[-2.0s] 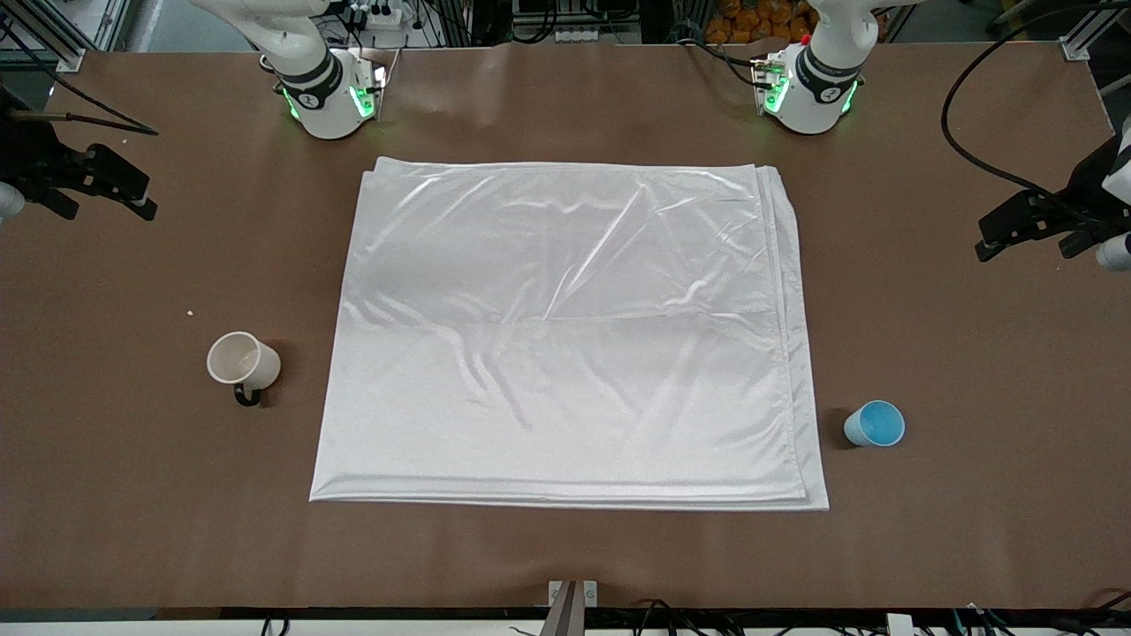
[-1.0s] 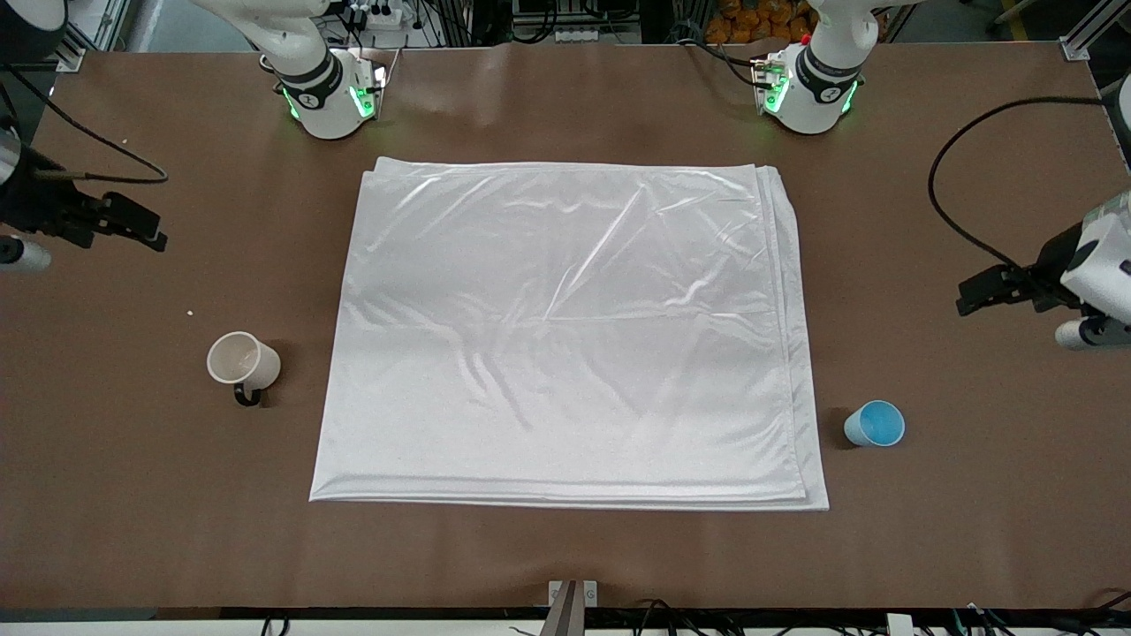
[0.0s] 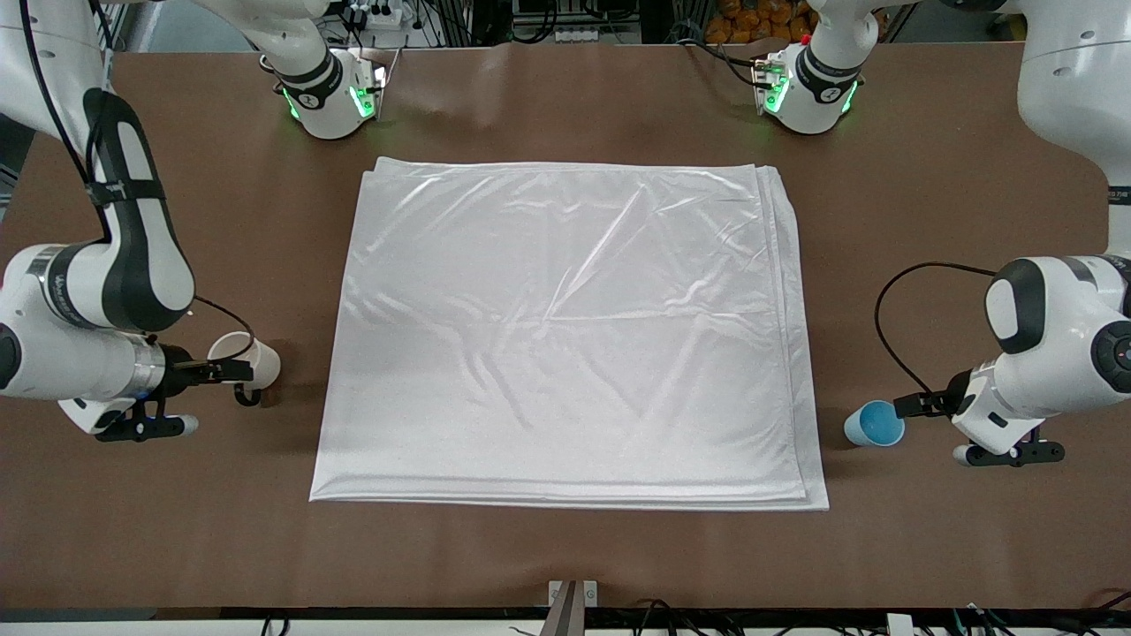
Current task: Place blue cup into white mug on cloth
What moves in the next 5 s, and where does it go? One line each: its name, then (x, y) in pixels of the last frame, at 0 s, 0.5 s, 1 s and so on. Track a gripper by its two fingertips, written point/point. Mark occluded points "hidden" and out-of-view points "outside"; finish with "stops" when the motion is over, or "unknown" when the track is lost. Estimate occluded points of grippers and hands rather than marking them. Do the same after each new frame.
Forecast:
white mug: (244, 364) (244, 364) (244, 364) (237, 364) (249, 362) (266, 359) (283, 357) (364, 348) (444, 339) (504, 332) (532, 327)
blue cup: (875, 424) (875, 424) (875, 424) (875, 424) (874, 425) (874, 426) (873, 428) (866, 429) (859, 430) (842, 427) (810, 417)
robot's left gripper: (900, 413)/(954, 409) (891, 421)/(942, 417) (889, 425)/(939, 421) (879, 424)/(927, 420) (880, 424)/(909, 422) (887, 424)/(889, 424) (888, 428)/(890, 428) (890, 435)/(892, 435) (879, 437)/(881, 437) (864, 435)/(866, 436) (829, 427)/(831, 427)
robot's right gripper: (199, 378)/(249, 374) (208, 396)/(257, 388) (218, 395)/(264, 388) (227, 396)/(240, 393) (231, 395)/(241, 392) (239, 394)/(249, 393) (272, 388)/(282, 388) (345, 374)/(354, 377) (433, 359)/(441, 364) (489, 357)/(496, 364) (514, 343)/(520, 350)

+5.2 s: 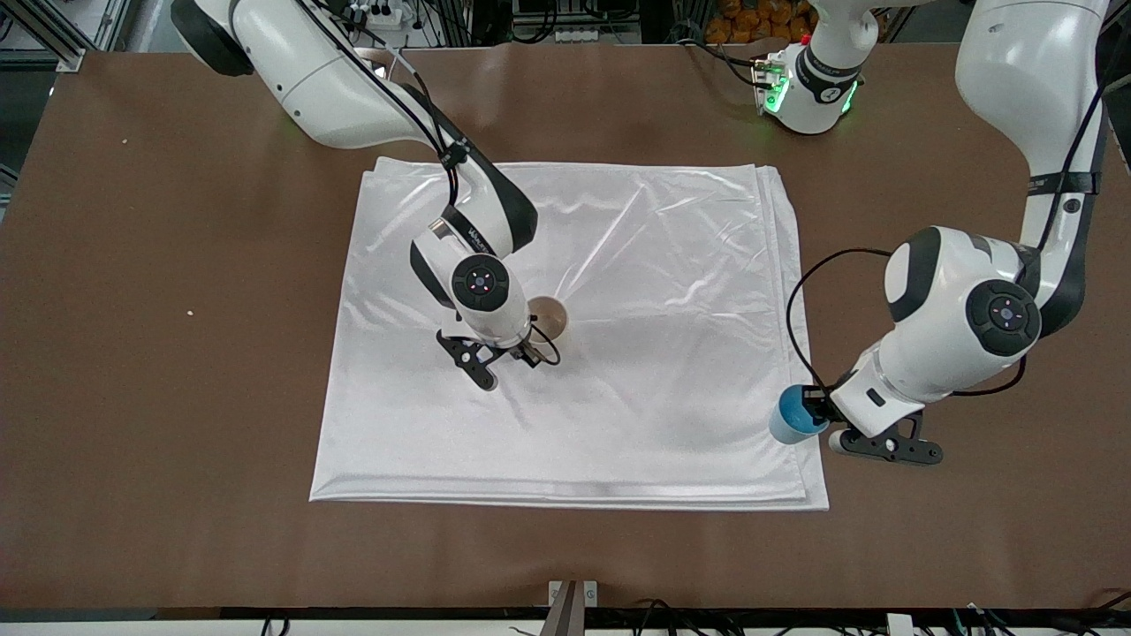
blue cup: (797, 413) (715, 387) (635, 355) (580, 337) (545, 326) stops
robot's left gripper: (816, 420)/(818, 420) (730, 390)/(732, 390) (659, 356)/(661, 355) (602, 328)/(604, 328) (562, 320)/(564, 320) (552, 314)/(554, 313) (554, 316)/(557, 315) (539, 317)/(572, 313) (549, 323)/(602, 314) (655, 326)/(714, 305) (847, 301)/(918, 281)
robot's right gripper: (515, 344)/(521, 351) (485, 341)/(513, 372) (396, 380)/(439, 404) (331, 392)/(379, 405) (297, 363)/(346, 369) (285, 325)/(334, 330) (222, 304)/(277, 306) (149, 273)/(217, 273) (113, 252)/(182, 249) (106, 247)/(176, 244) (96, 245)/(168, 243)

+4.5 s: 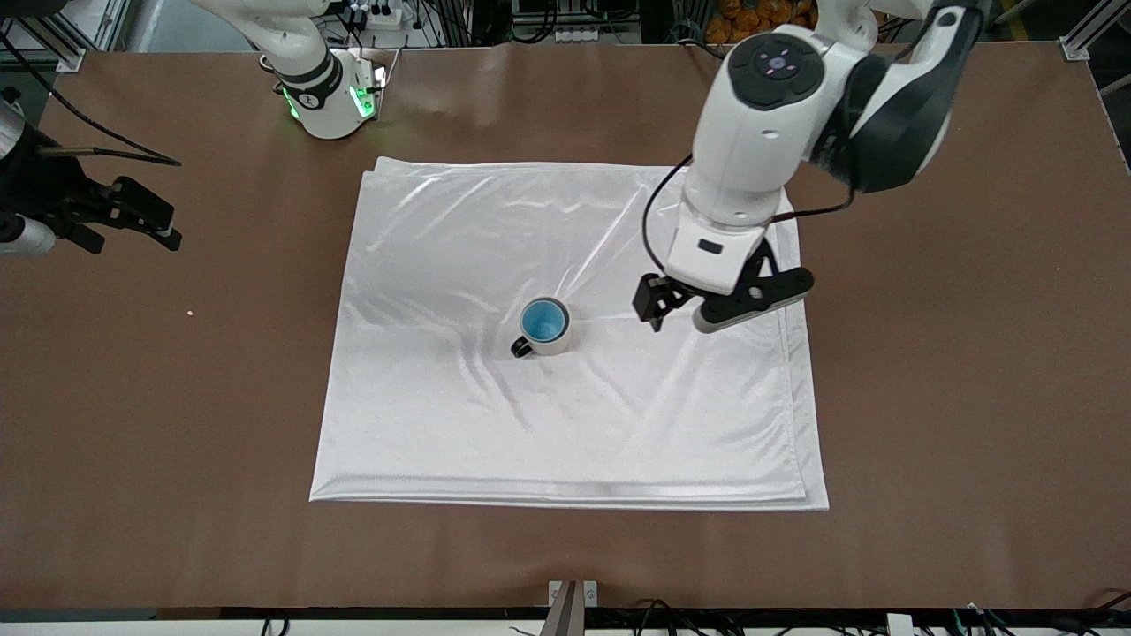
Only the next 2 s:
robot's left gripper: (655, 326)/(714, 305) (847, 301)/(918, 281) (931, 296)/(998, 281) (926, 289)/(993, 277) (952, 283)/(1023, 277)
robot's right gripper: (106, 247)/(176, 244) (96, 245)/(168, 243) (88, 245)/(163, 243) (85, 240)/(160, 240) (80, 239)/(155, 240)

